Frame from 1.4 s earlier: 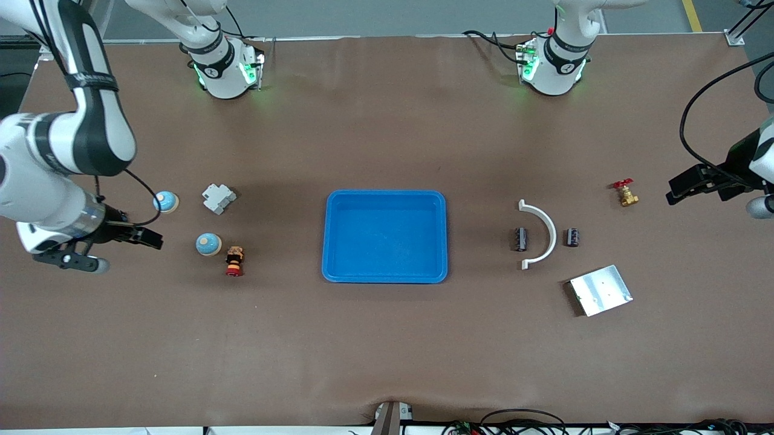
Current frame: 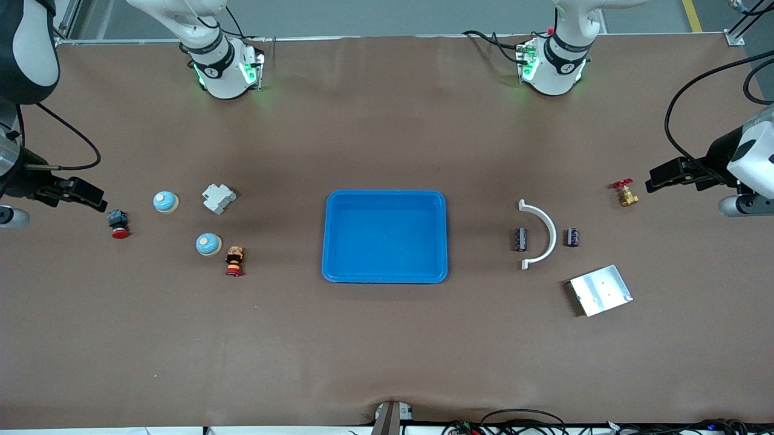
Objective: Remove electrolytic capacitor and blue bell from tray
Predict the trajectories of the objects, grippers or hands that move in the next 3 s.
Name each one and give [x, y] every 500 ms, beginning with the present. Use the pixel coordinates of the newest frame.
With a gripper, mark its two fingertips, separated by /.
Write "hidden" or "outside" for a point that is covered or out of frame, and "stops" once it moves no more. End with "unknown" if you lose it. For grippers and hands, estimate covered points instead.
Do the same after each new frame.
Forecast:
robot's right gripper: [59, 203]/[103, 208] [47, 192]/[93, 197] [36, 183]/[83, 188] [35, 181]/[82, 186] [35, 176]/[83, 180] [33, 173]/[86, 173] [24, 174]/[78, 172]

